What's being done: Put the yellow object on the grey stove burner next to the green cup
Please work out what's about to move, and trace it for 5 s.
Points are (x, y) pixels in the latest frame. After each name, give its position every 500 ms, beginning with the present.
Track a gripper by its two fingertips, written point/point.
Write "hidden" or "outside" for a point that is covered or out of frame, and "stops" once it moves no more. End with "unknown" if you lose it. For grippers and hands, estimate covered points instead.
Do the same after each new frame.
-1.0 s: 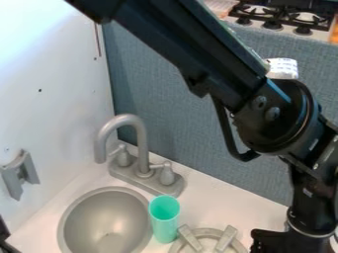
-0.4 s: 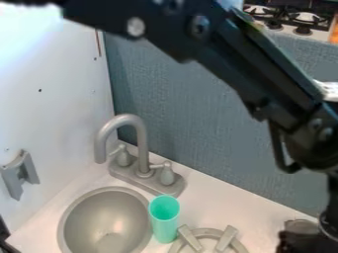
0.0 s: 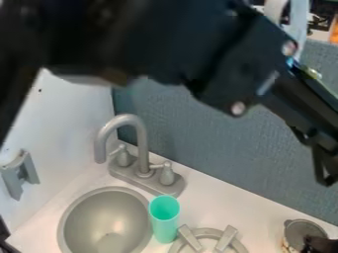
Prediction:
black robot gripper: outside outside outside outside outside outside outside outside (190, 251)/(227, 251) (184, 251)/(223, 251) (190, 251)/(234, 251)

